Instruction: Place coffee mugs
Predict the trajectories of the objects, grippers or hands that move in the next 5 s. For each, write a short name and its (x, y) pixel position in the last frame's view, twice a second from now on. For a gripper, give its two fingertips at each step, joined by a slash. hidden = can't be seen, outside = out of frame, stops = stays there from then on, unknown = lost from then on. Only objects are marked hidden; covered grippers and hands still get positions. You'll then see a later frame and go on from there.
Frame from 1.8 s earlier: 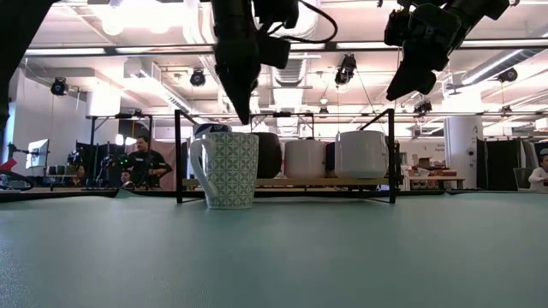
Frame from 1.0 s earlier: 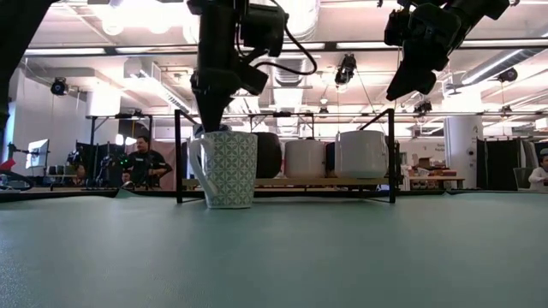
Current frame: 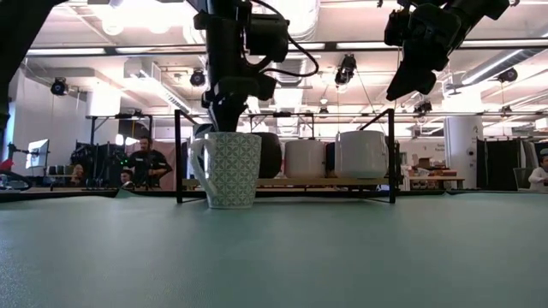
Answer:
green patterned mug: (230, 169) (251, 159) (251, 155) (252, 151) stops
robot's left gripper: (228, 149)/(228, 149) (246, 134)/(246, 134) (252, 126)/(252, 126) (247, 129)/(247, 129) (246, 130)/(246, 130) (245, 131)/(246, 131) (248, 131)/(250, 130) (252, 113)/(253, 112) (258, 108)/(260, 107) (258, 124)/(260, 124) (259, 128)/(261, 128)

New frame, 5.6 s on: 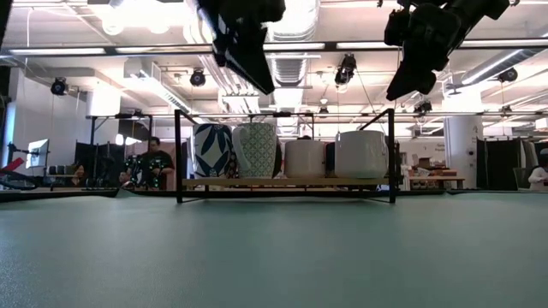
blue flower mug: hidden hidden hidden hidden hidden hidden hidden hidden hidden (515, 90) (457, 100)
robot's left gripper: (269, 92)/(270, 91) (284, 48)/(283, 44) (272, 25)/(269, 20) (266, 29)/(264, 25) (237, 33)/(234, 30) (243, 10)/(240, 6) outside outside outside outside (244, 6)/(243, 3)
robot's right gripper: (387, 90)/(386, 94) (386, 89)/(385, 93) (372, 79)/(373, 84) (371, 80)/(372, 88) (428, 68)/(433, 77) outside outside outside outside outside (399, 108)/(399, 108)

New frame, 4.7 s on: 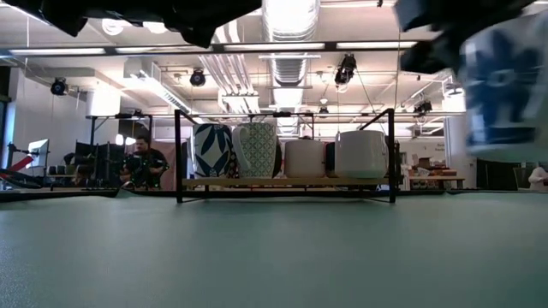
blue flower mug: (515, 90) (418, 107) (338, 122) (325, 127) (319, 135) (317, 143) (314, 144) (312, 145) (310, 146) stops
robot's left gripper: outside (230, 21)/(229, 19) (205, 50)/(205, 49) (204, 45)/(203, 43) (203, 47)/(202, 45) (203, 47)/(202, 45) (203, 49)/(202, 48) stops
robot's right gripper: (500, 110)/(500, 110) (362, 110)/(362, 110) (321, 122)/(320, 122) (306, 123)/(305, 123) (301, 139)/(301, 139) (300, 139)/(299, 139) (300, 140)/(299, 140) (299, 141)/(298, 140) (297, 141)/(297, 140) (298, 141)/(294, 139) (297, 138)/(293, 137)

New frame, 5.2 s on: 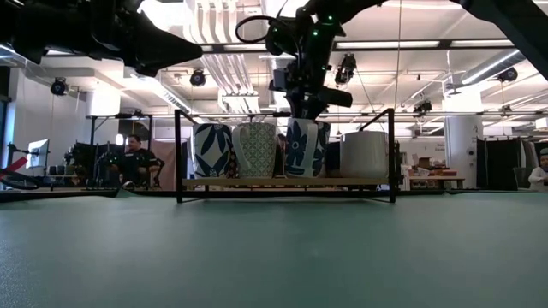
robot's left gripper: (202, 52)/(201, 50) (201, 54)/(200, 53) (201, 55)/(201, 53) (196, 57)/(195, 56) (169, 76)/(168, 75) (162, 79)/(161, 77) (159, 90)/(158, 88) (160, 98)/(159, 96) (159, 100)/(159, 99) (159, 94)/(158, 93) (148, 50)/(146, 47)
robot's right gripper: (299, 136)/(295, 134) (296, 129)/(292, 127) (298, 121)/(294, 119) (329, 109)/(327, 108) (340, 81)/(339, 83) (355, 84)/(354, 87) (371, 104)/(370, 107) (398, 140)/(397, 142) (406, 149)/(405, 152) (406, 144)/(404, 147) (405, 99)/(403, 103)

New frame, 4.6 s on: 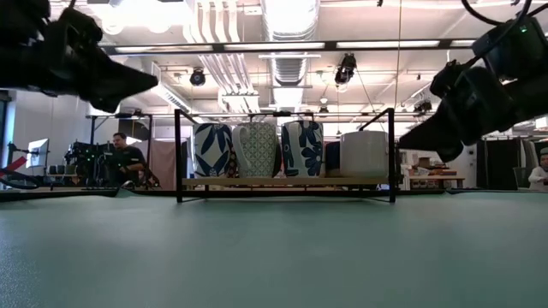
robot's left gripper: (158, 85)/(157, 83) (144, 42)/(143, 38) (130, 20)/(128, 16) stops
robot's right gripper: (405, 139)/(404, 142) (406, 85)/(404, 90) (422, 38)/(419, 43) outside/(446, 3) outside stops

